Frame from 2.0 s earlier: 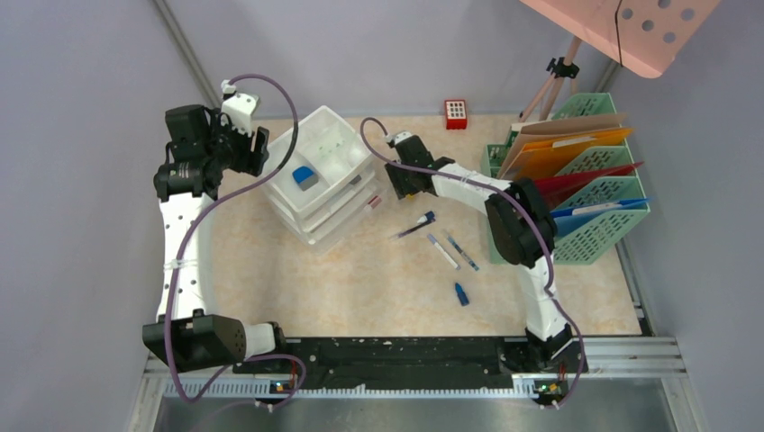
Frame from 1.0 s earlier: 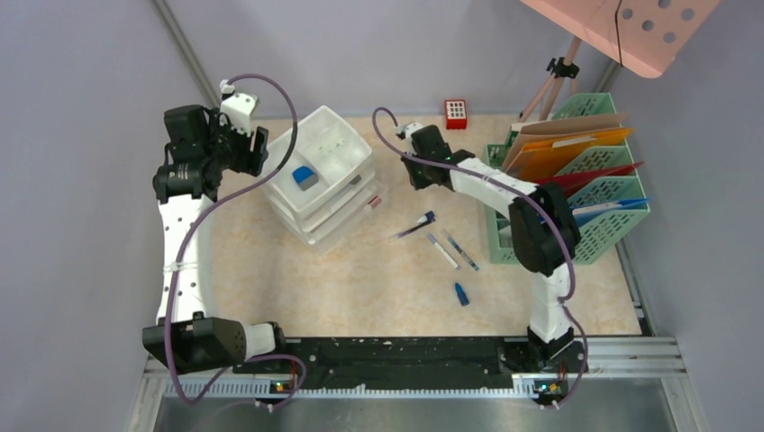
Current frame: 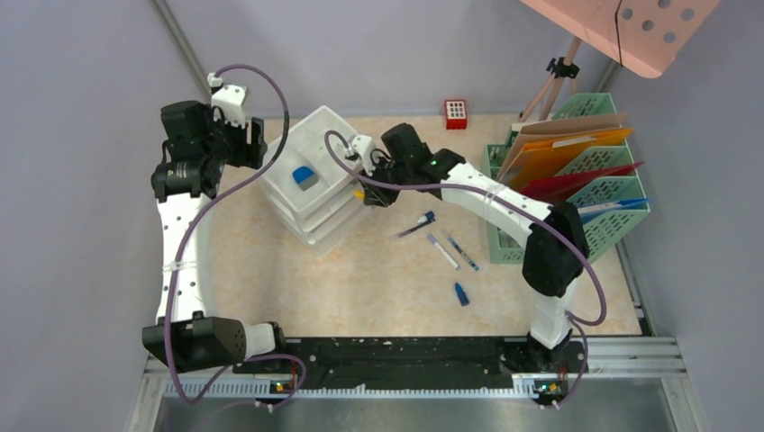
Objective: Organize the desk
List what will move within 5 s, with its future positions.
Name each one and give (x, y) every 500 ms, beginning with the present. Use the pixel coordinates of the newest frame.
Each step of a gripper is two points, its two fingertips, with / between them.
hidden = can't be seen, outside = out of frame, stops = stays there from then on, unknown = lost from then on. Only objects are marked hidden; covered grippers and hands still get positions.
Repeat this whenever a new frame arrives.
small yellow marker: (363, 196) (355, 200) (352, 202) (352, 210) (352, 212) hidden (352, 212) (352, 212) (352, 212) (352, 212) hidden
robot's left gripper: (237, 138)/(265, 146) (236, 138)/(265, 146) (236, 138)/(265, 146) (237, 138)/(266, 146) (261, 136)/(296, 152) (361, 177)/(380, 211) (435, 252)/(433, 288) (460, 281)/(452, 307) (471, 289)/(462, 309) (462, 294)/(460, 300) (432, 253)/(431, 261)
robot's right gripper: (365, 202)/(368, 197) (359, 204)/(361, 199) (359, 206)/(362, 196) (359, 209)/(365, 189) (382, 168)/(396, 148) (413, 167)/(433, 152) (415, 189)/(434, 175) (415, 191)/(433, 177) (415, 195)/(432, 182) stops

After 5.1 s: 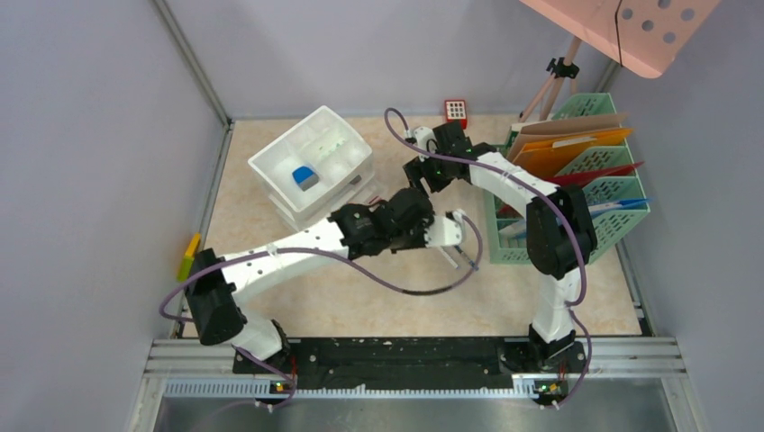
robot's left gripper: (410, 227)/(411, 235) (348, 197)/(352, 203) (345, 201)/(350, 206) (342, 205)/(353, 217) (347, 200)/(364, 220) (394, 189)/(409, 213) (414, 204)/(427, 221) (420, 211)/(430, 223) (423, 209)/(430, 218) stops
robot's right gripper: (413, 196)/(430, 184) (413, 196)/(430, 183) (412, 197)/(429, 184) (414, 199)/(430, 186) (420, 200)/(437, 186) (429, 167)/(448, 155) (433, 164)/(453, 153) stops

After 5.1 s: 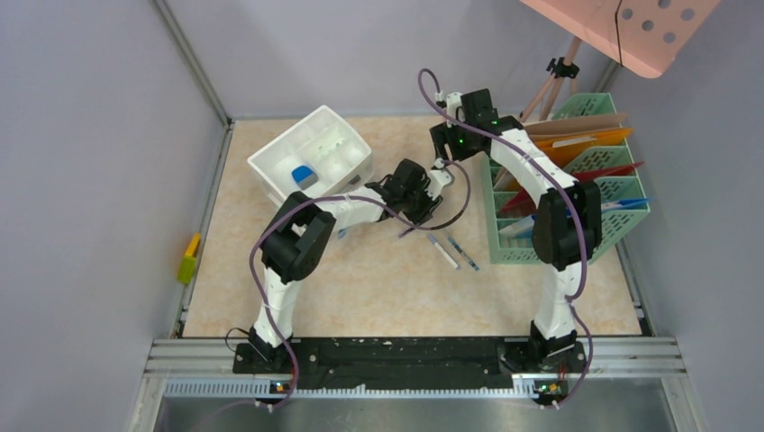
robot's left gripper: (423, 209)/(429, 217) (421, 211)/(426, 217) (423, 213)/(427, 218) (428, 197)/(431, 202) (385, 173)/(390, 178) (362, 184)/(367, 189) (358, 191)/(369, 201) (372, 191)/(385, 206) (379, 223)/(390, 237) (362, 217)/(374, 231) (351, 208)/(364, 223)
robot's right gripper: (437, 163)/(457, 154) (436, 162)/(456, 153) (437, 161)/(457, 152) (438, 166)/(458, 158) (438, 168)/(458, 160) (438, 174)/(457, 165) stops

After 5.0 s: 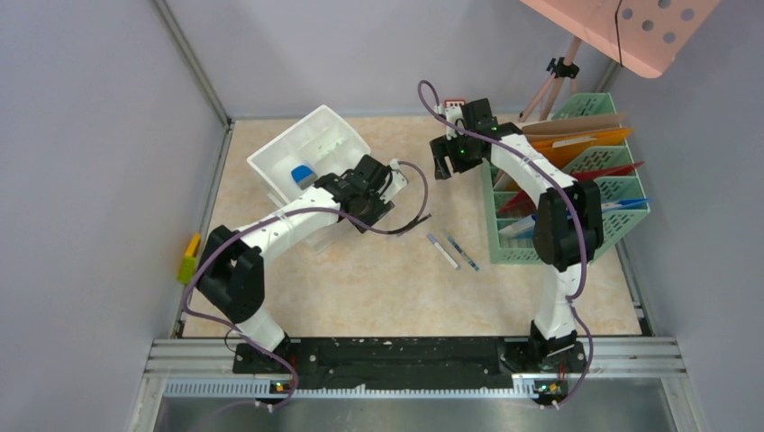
robot's left gripper: (351, 208)/(364, 223) (350, 207)/(363, 223) (351, 187)/(369, 208) (276, 152)/(304, 163) (248, 148)/(278, 154) (255, 151)/(273, 154) (256, 157)/(270, 159) stops
robot's right gripper: (436, 177)/(455, 169) (435, 178)/(453, 169) (412, 204)/(428, 197) (381, 228)/(400, 219) (366, 233)/(382, 228) (357, 220)/(369, 222) (357, 222)/(366, 226) (353, 222)/(359, 225) (351, 222)/(355, 225) stops

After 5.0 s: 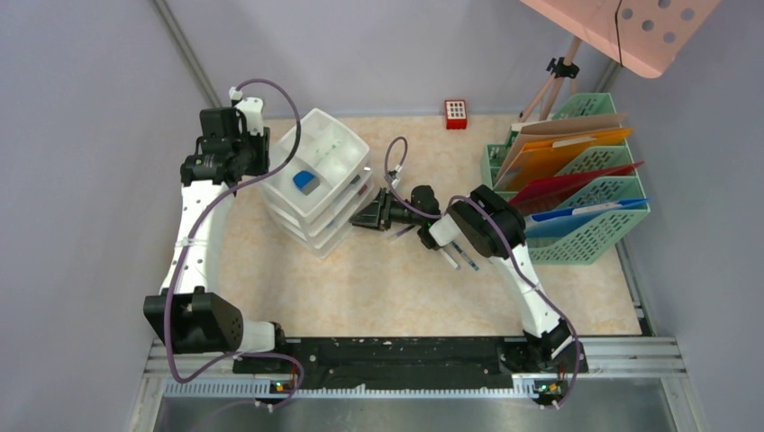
robot's right gripper: (350, 220)/(352, 223) (349, 219)/(352, 221) (351, 218)/(352, 220) (353, 216)/(354, 218) (358, 215)/(359, 216) (364, 216)/(365, 217) (368, 215)/(369, 216) (367, 207)/(370, 206) (373, 201)/(377, 197) (372, 206)/(375, 202) (368, 200)/(370, 195)

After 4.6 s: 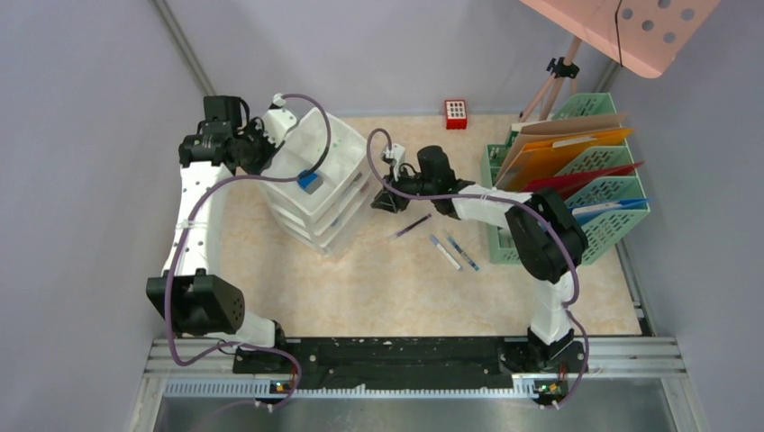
robot's right gripper: (372, 205)/(374, 200) (366, 204)/(369, 199) (365, 210)/(368, 205) (367, 211)/(370, 207) (376, 220)/(378, 216) (376, 224)/(379, 217) (359, 220)/(362, 213) (357, 227)/(360, 221) (360, 229)/(362, 224) (367, 235)/(369, 230) (373, 230)/(378, 218)

